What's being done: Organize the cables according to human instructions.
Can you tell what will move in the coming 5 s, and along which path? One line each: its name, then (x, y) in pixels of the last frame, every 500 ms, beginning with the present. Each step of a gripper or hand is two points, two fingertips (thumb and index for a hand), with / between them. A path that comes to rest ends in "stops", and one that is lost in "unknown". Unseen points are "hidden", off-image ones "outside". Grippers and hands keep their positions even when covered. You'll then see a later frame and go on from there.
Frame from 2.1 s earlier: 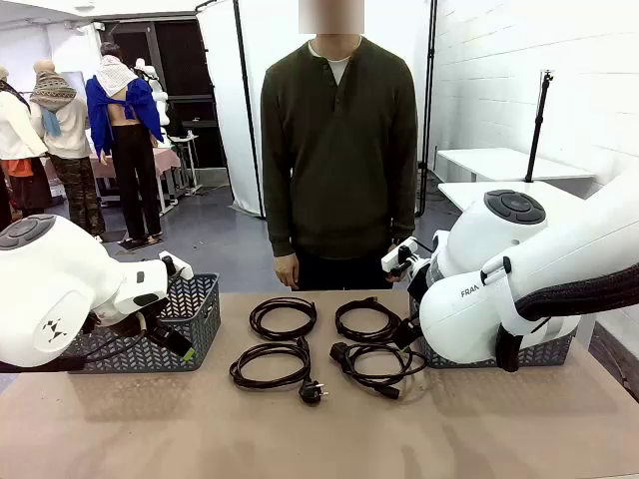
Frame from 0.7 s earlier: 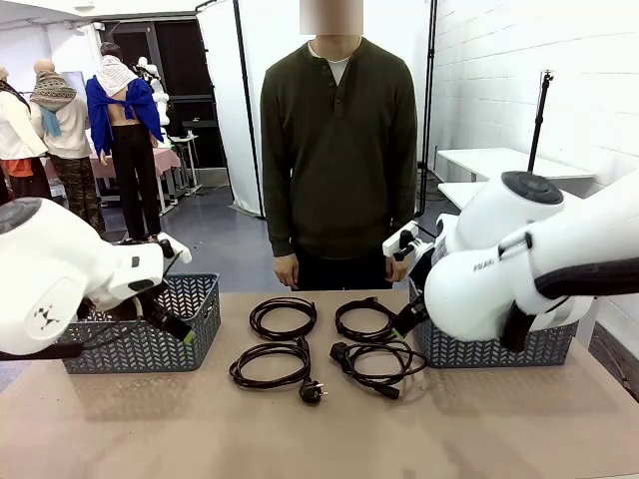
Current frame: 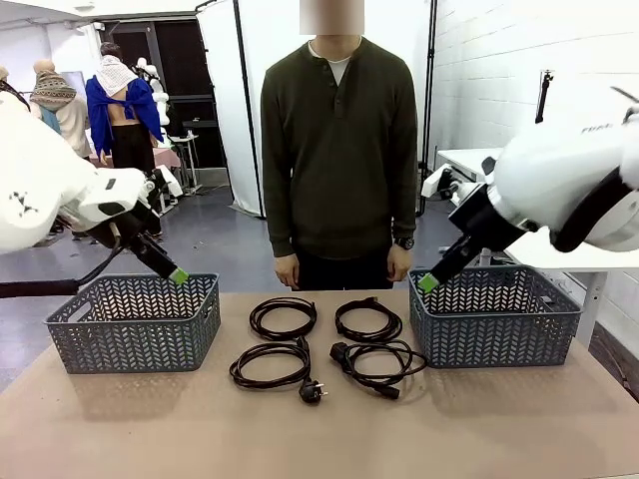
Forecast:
hand on the left: (297, 281)/(296, 288) (298, 280)/(297, 288) (303, 279)/(302, 287) (312, 277)/(311, 284) (320, 278)/(319, 284) (315, 278)/(314, 285) (310, 278)/(309, 285) (293, 279)/(293, 286) (272, 280)/(273, 287) (275, 281)/(276, 289) (278, 281)/(279, 289)
hand on the right: (389, 273)/(389, 280) (392, 272)/(392, 279) (402, 271)/(404, 277) (432, 264)/(445, 268) (463, 263)/(484, 265) (462, 263)/(484, 265) (461, 263)/(484, 265) (458, 263)/(483, 265) stops
robot's left gripper: (183, 283)/(165, 261) (146, 321)/(135, 295) (150, 322)/(140, 295) (149, 322)/(139, 295) (152, 318)/(141, 291) stops
robot's right gripper: (445, 266)/(424, 286) (450, 249)/(434, 268) (452, 247)/(435, 266) (453, 247)/(436, 266) (453, 248)/(436, 266) (453, 248)/(436, 266) (453, 248)/(436, 266) (453, 248)/(435, 266) (441, 257)/(422, 274) (408, 287)/(382, 302) (393, 315)/(364, 333)

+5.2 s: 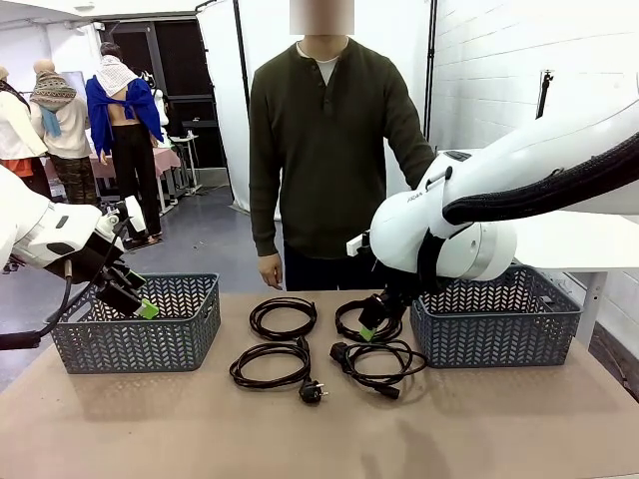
robot's right gripper: (394, 320)/(365, 337) (392, 318)/(363, 336) (387, 322)/(359, 339) (379, 333)/(350, 351) (377, 342)/(348, 360) (377, 350)/(348, 369) (379, 356)/(351, 375) (378, 354)/(350, 373) (377, 355)/(349, 374) (375, 359)/(347, 378) (373, 368)/(346, 386)

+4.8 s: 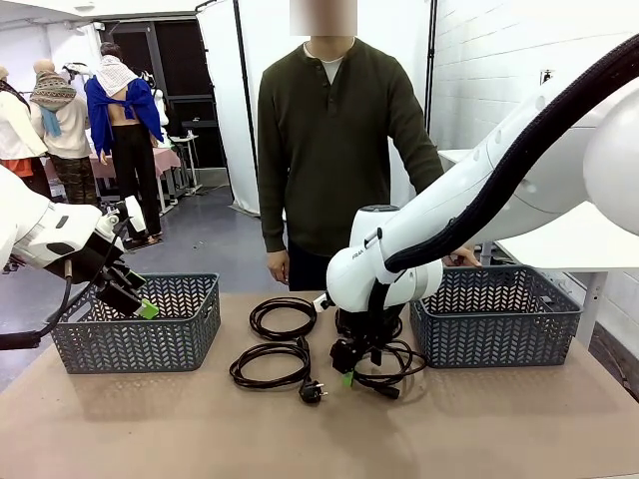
coiled black power extension cable: (378, 367) (378, 367) (378, 362) (377, 356) (367, 334) (347, 300) (368, 288) (388, 276) (396, 271) (404, 266) (427, 267)
hand on the right: (456, 263)/(480, 265) (456, 263)/(480, 265) (456, 263)/(480, 265) (456, 263)/(480, 265) (451, 263)/(474, 266) (427, 260)/(442, 267) (410, 266)/(418, 273) (392, 271)/(393, 278) stops
robot's right gripper: (374, 365)/(346, 384) (367, 367)/(346, 380) (357, 373)/(351, 377) (354, 372)/(350, 374) (349, 346)/(345, 349) (333, 308)/(330, 312) (361, 289)/(359, 292) (382, 286)/(381, 290) (381, 286)/(380, 289) (390, 279)/(390, 282) (437, 269)/(437, 273)

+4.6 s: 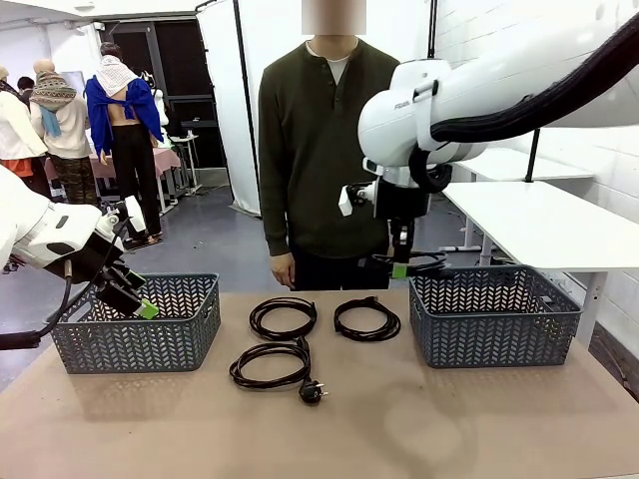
coiled black power extension cable: (405, 264) (432, 268) (459, 271) (486, 274) (486, 302) (486, 329) (486, 334) stops
robot's right gripper: (397, 275)/(396, 279) (448, 270)/(449, 273) (481, 279)/(482, 284) (483, 286)/(484, 291) (482, 289)/(483, 293) (478, 283)/(480, 293) (474, 269)/(479, 290) stops

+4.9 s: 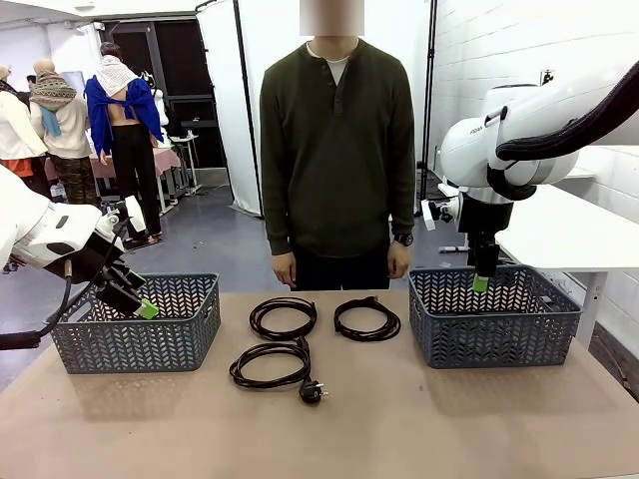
hand on the left: (295, 280)/(295, 287) (294, 280)/(294, 287) (294, 280)/(294, 287) (294, 280)/(294, 287) (297, 280)/(296, 287) (302, 279)/(301, 286) (310, 276)/(309, 283) (311, 275)/(310, 282) (303, 278)/(302, 285) (295, 280)/(295, 287) (284, 279)/(284, 286)
hand on the right: (389, 271)/(389, 278) (389, 271)/(389, 278) (389, 270)/(389, 277) (390, 270)/(390, 277) (402, 267)/(406, 274) (431, 258)/(444, 266) (446, 260)/(462, 266) (454, 262)/(473, 266) (449, 262)/(471, 266) (445, 262)/(469, 266) (444, 263)/(469, 266)
robot's right gripper: (473, 268)/(478, 291) (471, 263)/(476, 285) (455, 257)/(452, 279) (427, 285)/(416, 309) (413, 303)/(403, 329) (415, 300)/(404, 326) (415, 300)/(404, 326) (415, 300)/(404, 326) (415, 300)/(404, 326) (413, 297)/(401, 322) (386, 280)/(363, 295)

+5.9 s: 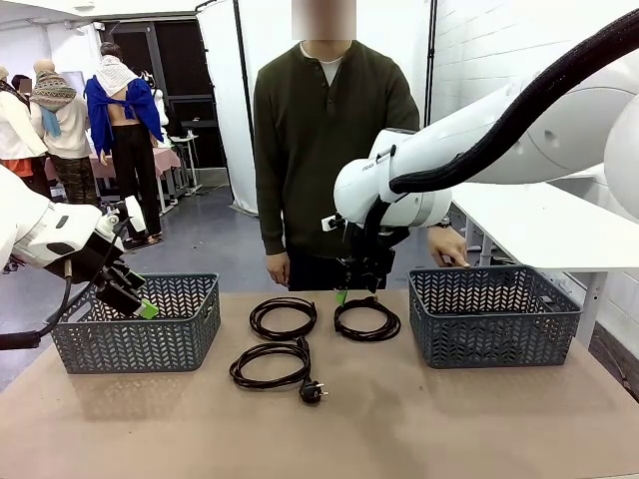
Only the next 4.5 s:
robot's right gripper: (370, 293)/(339, 302) (370, 290)/(339, 299) (368, 292)/(336, 300) (365, 295)/(330, 300) (366, 298)/(331, 302) (365, 304)/(330, 307) (365, 303)/(330, 307) (364, 305)/(329, 308) (363, 310)/(328, 311) (366, 314)/(331, 315)

